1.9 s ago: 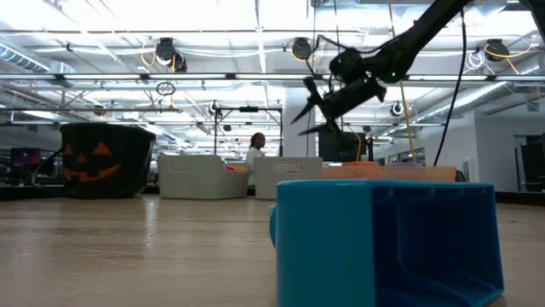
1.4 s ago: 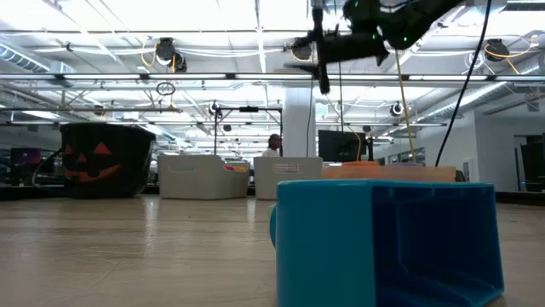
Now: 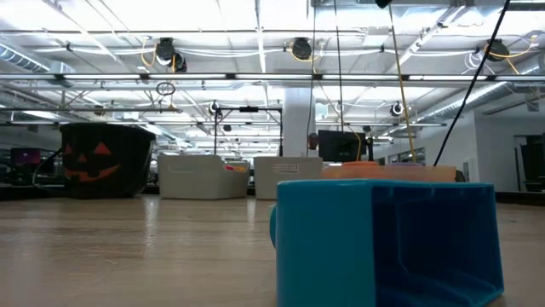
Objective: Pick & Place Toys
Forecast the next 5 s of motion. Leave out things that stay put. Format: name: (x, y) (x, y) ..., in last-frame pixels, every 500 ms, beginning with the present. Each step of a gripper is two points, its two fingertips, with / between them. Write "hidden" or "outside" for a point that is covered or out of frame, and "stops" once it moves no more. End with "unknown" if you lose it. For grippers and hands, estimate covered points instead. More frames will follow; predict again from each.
robot's left gripper: outside outside (303, 91)/(351, 42) (280, 166)/(325, 144) (269, 51)/(300, 21) outside outside outside stops
robot's right gripper: outside outside/(372, 9) (422, 18)/(415, 30) (443, 37)/(432, 43) outside/(386, 1) (302, 36)/(288, 55) (302, 112)/(283, 132) (296, 130)/(245, 120) (324, 170)/(268, 163) (343, 197)/(287, 190) (333, 202)/(288, 195)

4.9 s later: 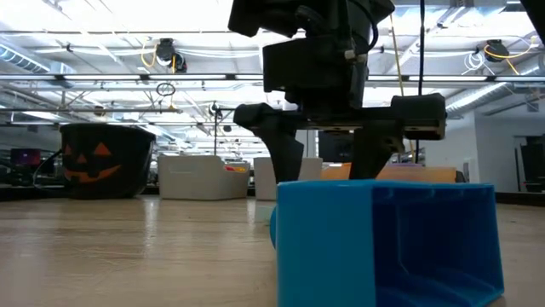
pale green toy block: (296, 216) (295, 187) (294, 159) (295, 75) (302, 40) (307, 50) (306, 51) (300, 46) stops
robot's left gripper: outside outside outside outside (258, 9)/outside (291, 47)/(308, 21) (287, 58)/(305, 35) (289, 57)/(305, 34) (293, 50)/(300, 41) stops
robot's right gripper: (336, 202)/(285, 195) (315, 200)/(295, 197) (320, 164)/(305, 163) (307, 69)/(302, 72) (314, 43)/(314, 47) (325, 60)/(324, 61) (321, 60)/(320, 61) (313, 55)/(313, 56) (313, 54)/(312, 55) (311, 53)/(310, 54) (309, 51)/(308, 53)

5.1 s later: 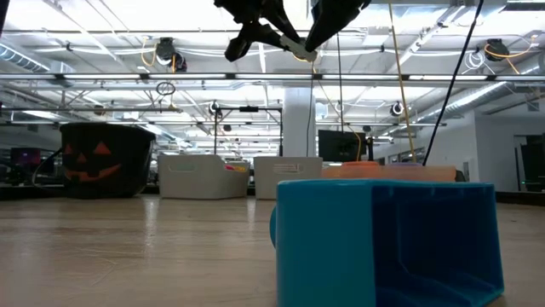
pale green toy block: (299, 48) (302, 42) (313, 18) hidden hidden hidden hidden hidden hidden hidden hidden
robot's left gripper: (294, 48)/(298, 41) (295, 48)/(298, 41) (307, 9)/(309, 5) outside outside outside outside outside outside outside outside
robot's right gripper: (309, 50)/(308, 53) (324, 19)/(323, 28) (324, 1)/(323, 15) outside outside outside outside outside outside outside outside

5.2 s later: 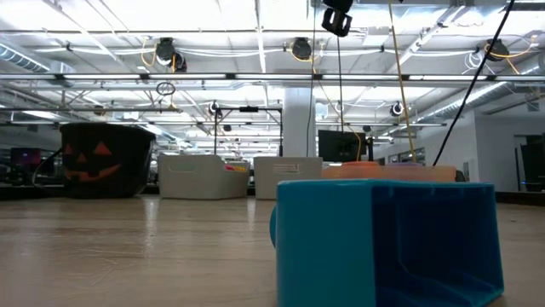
pale green toy block: hidden (304, 14) (305, 20) (305, 20) (303, 19) (301, 17) (301, 17) (299, 20) (290, 29) (256, 68) (223, 107)
robot's left gripper: outside outside outside (299, 18)/(303, 3) (296, 23)/(300, 8) (297, 22)/(301, 5) (298, 20)/(301, 8) (298, 17)/(301, 5) (289, 26)/(292, 15) (246, 55)/(252, 50) (223, 106)/(232, 103)
robot's right gripper: outside (316, 19)/(315, 31) (314, 19)/(311, 29) (316, 19)/(313, 29) (314, 16)/(311, 27) (312, 15)/(309, 25) (312, 15)/(309, 26) (311, 11)/(307, 27) (324, 21)/(323, 36) (333, 20)/(336, 34) (334, 31)/(337, 45)

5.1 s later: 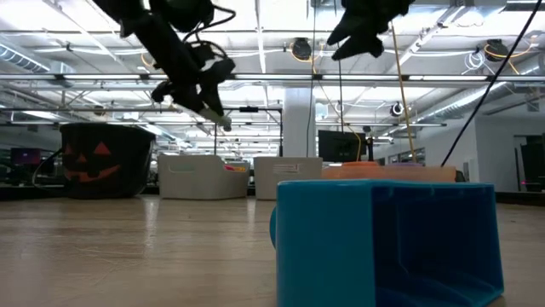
pale green toy block: (214, 117) (213, 141) (213, 157) (217, 163) (220, 169) stops
robot's left gripper: (216, 114)/(225, 111) (201, 138)/(212, 136) (214, 159)/(224, 157) (211, 165)/(223, 163) (216, 153)/(237, 147) (247, 65)/(260, 47) (267, 11)/outside outside outside outside outside
robot's right gripper: (330, 42)/(335, 57) (322, 57)/(327, 72) (319, 55)/(325, 70) (319, 55)/(326, 70) (319, 55)/(325, 70) (314, 49)/(320, 64) (302, 22)/(308, 42) outside outside outside (358, 22)/(294, 85)

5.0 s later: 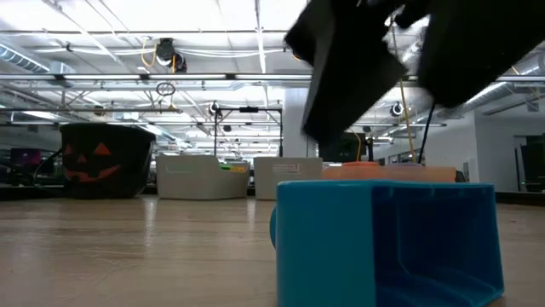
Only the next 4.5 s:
hollow blue plastic toy block: (387, 246) (396, 247) (402, 248) (407, 250) (413, 251) (321, 205) (285, 235) (282, 256) stops
robot's right gripper: (358, 22)/(294, 85) (370, 101)/(309, 141) (445, 42)/(347, 128) (432, 78)/(341, 128) (444, 142)/(352, 173) (372, 155)/(333, 175) (310, 149)/(308, 151) outside/(331, 35) outside/(293, 19) outside/(308, 92)

